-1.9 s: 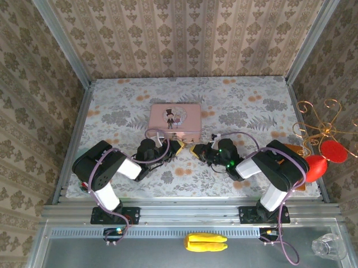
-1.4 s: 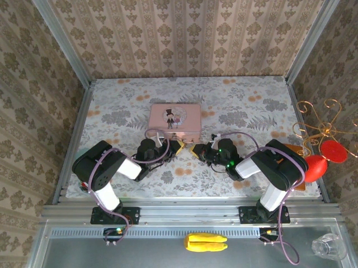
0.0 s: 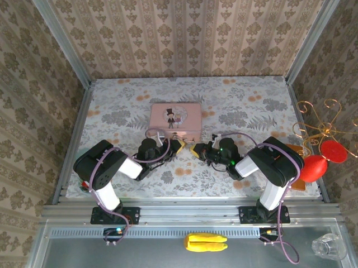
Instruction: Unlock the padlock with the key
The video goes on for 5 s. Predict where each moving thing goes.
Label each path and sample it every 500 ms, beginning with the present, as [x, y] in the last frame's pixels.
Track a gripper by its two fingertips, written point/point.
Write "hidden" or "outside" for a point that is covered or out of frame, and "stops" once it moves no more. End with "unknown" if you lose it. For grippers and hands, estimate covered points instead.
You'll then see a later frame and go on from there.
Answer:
small brass padlock: [182, 142] [182, 142] [183, 142] [183, 142] [183, 142] [183, 143] [182, 146] [180, 150] [178, 152] stops
small silver key: [189, 146] [190, 146] [191, 145] [191, 145] [188, 146] [189, 146] [191, 148] [189, 153] [189, 158] [187, 161] [186, 163]
robot's left gripper: [183, 144]/[184, 143] [184, 143]/[185, 143] [185, 144]/[185, 143] [185, 144]/[185, 143] [185, 143]/[185, 143] [185, 146]/[185, 145] [183, 149]/[183, 148] [180, 151]/[180, 151] [178, 154]/[179, 154] [173, 157]/[177, 156] [170, 151]/[178, 153]
robot's right gripper: [191, 149]/[191, 149] [192, 147]/[192, 148] [193, 146]/[193, 146] [192, 146]/[192, 146] [186, 151]/[186, 151] [191, 146]/[191, 146] [194, 152]/[194, 152] [190, 158]/[191, 158] [190, 164]/[190, 163] [190, 166]/[190, 166] [187, 167]/[188, 167]

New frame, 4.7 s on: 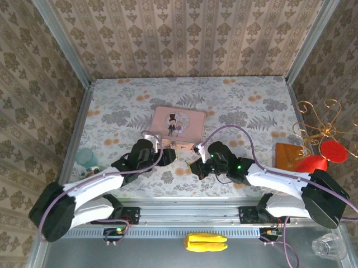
small silver key: [187, 162] [185, 164] [185, 164] [186, 162] [188, 158] [189, 153] [189, 150] [189, 150] [189, 150] [194, 151] [197, 152]
robot's left gripper: [167, 153]/[175, 153] [174, 153]/[181, 155] [182, 157]/[186, 158] [186, 156]/[187, 156] [186, 151]/[186, 151] [185, 144]/[185, 144] [189, 142]/[189, 142] [190, 142]/[190, 142] [190, 142]/[190, 142] [172, 141]/[179, 140] [164, 155]/[173, 157]
robot's right gripper: [189, 167]/[190, 166] [186, 167]/[186, 167] [185, 166]/[185, 166] [186, 164]/[186, 164] [191, 156]/[195, 155] [190, 152]/[194, 150] [190, 150]/[193, 149] [190, 151]/[191, 150] [191, 150]/[191, 150] [196, 150]/[197, 150] [199, 152]/[199, 152]

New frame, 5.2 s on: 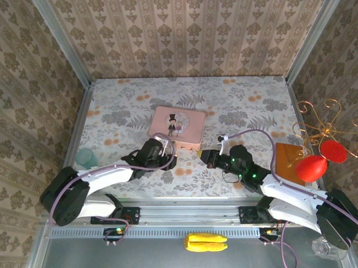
small silver key: [197, 152] [197, 152] [197, 152] [193, 156] [185, 161] [182, 160] [180, 158] stops
robot's left gripper: [165, 156]/[175, 159] [169, 154]/[176, 156] [173, 152]/[176, 153] [173, 153]/[175, 153] [174, 153]/[175, 152] [173, 152]/[174, 151] stops
robot's right gripper: [199, 152]/[199, 152] [199, 152]/[199, 152] [199, 152]/[199, 152] [197, 156]/[197, 156] [187, 162]/[188, 162] [184, 161]/[185, 161] [183, 159]/[183, 160] [182, 159]/[182, 159] [182, 158]/[182, 158] [181, 157]/[181, 157] [182, 160]/[183, 160]

